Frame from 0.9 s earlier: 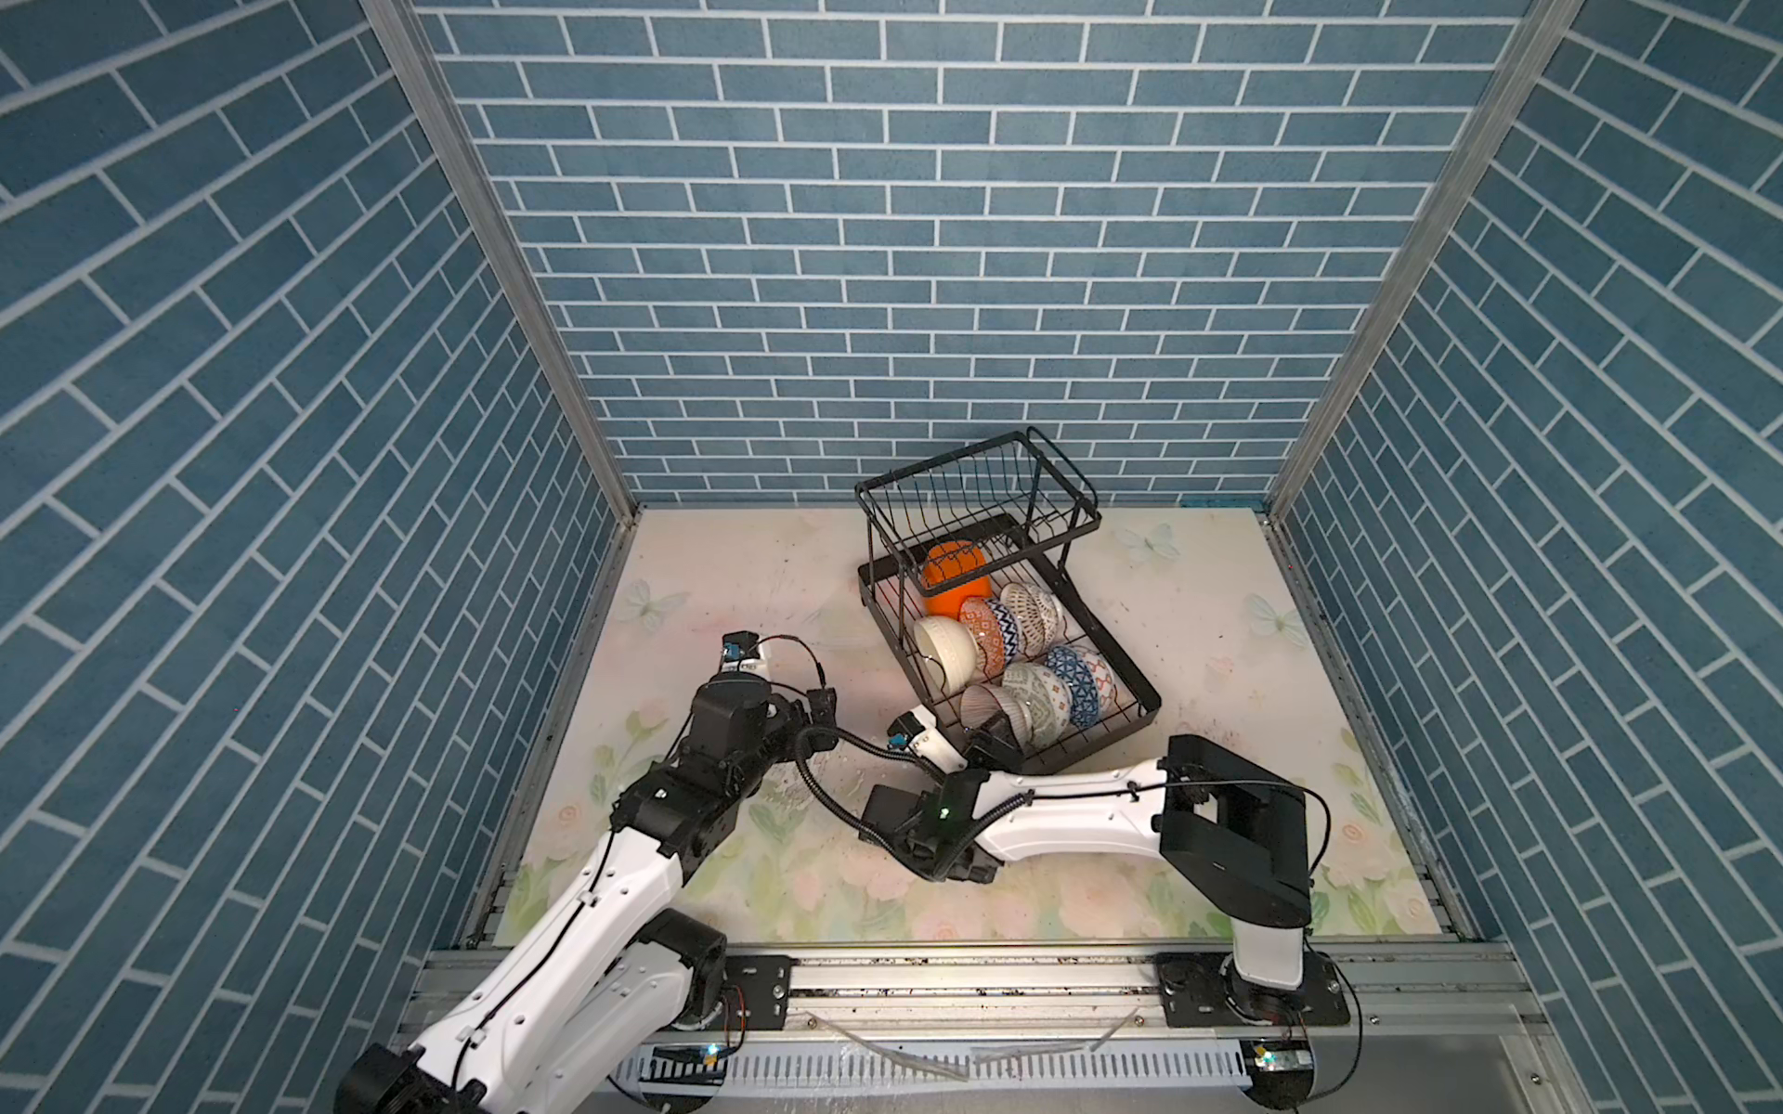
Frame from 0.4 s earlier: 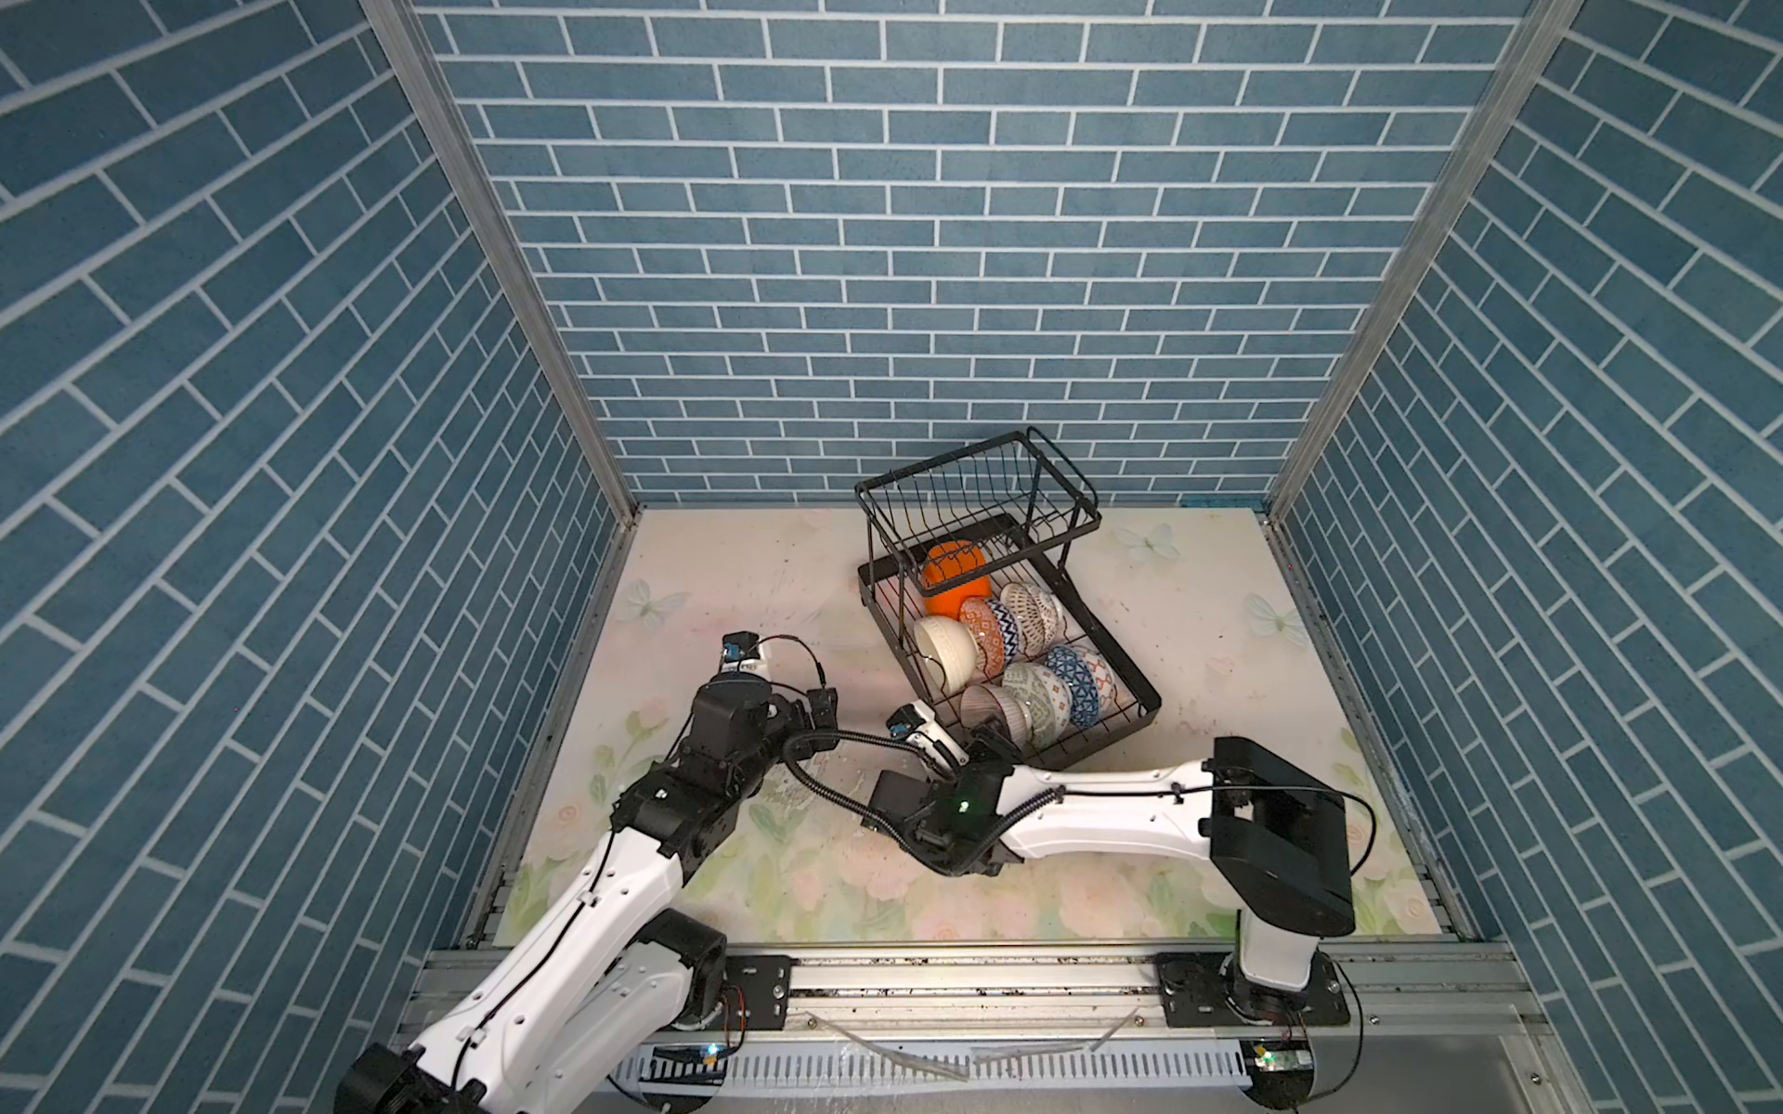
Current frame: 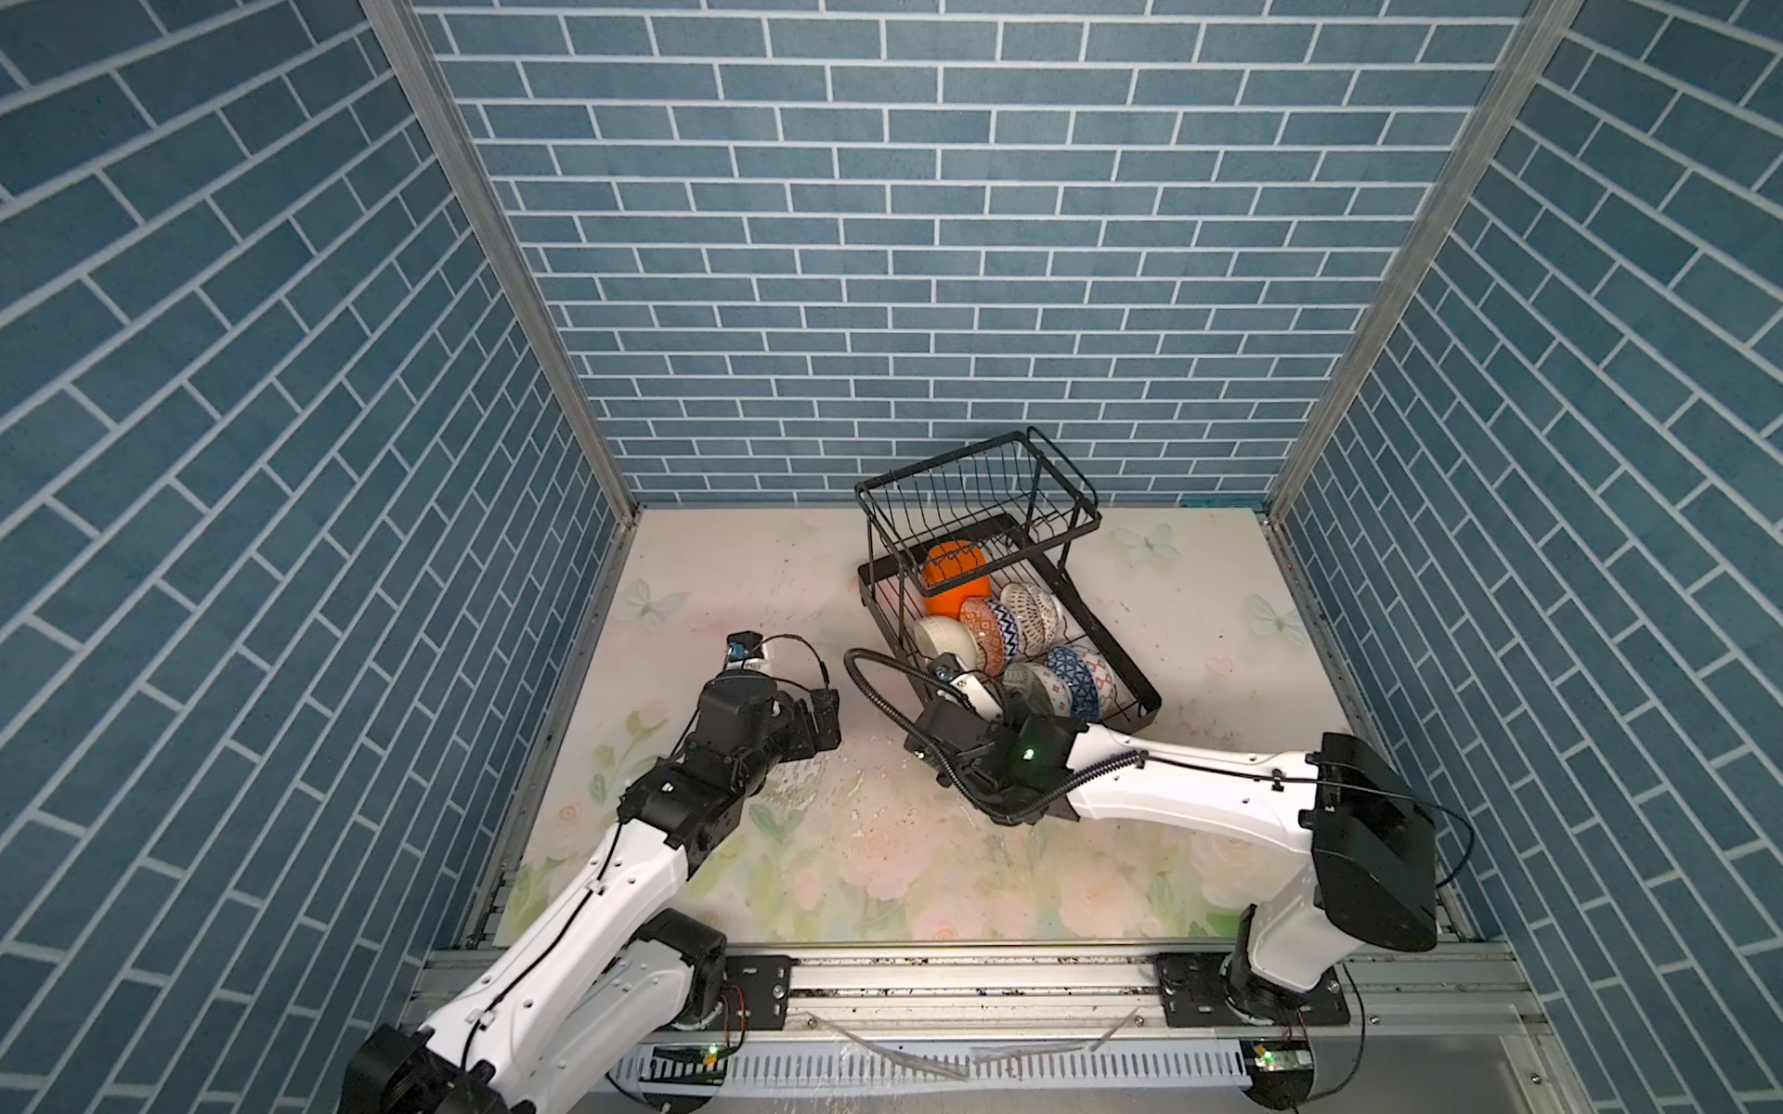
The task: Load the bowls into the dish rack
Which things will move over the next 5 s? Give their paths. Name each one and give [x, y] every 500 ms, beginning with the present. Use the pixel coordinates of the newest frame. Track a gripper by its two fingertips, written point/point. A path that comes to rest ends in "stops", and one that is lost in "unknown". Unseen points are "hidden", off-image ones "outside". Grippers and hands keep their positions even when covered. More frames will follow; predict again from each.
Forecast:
robot's left gripper: [768, 706]/[836, 695] [766, 693]/[834, 680] [755, 684]/[822, 665] [749, 681]/[817, 661] [748, 682]/[817, 663] [744, 686]/[813, 667] [709, 682]/[779, 655] [674, 665]/[748, 646] [680, 659]/[752, 650] stops
robot's right gripper: [977, 721]/[1011, 698] [976, 723]/[1005, 704] [974, 724]/[1003, 705] [971, 727]/[1004, 705] [967, 716]/[1005, 692] [993, 686]/[1037, 664] [1119, 618]/[1177, 612] [1215, 648]/[1278, 657] [1217, 669]/[1284, 682] [1186, 666]/[1254, 675] [1183, 658]/[1251, 666]

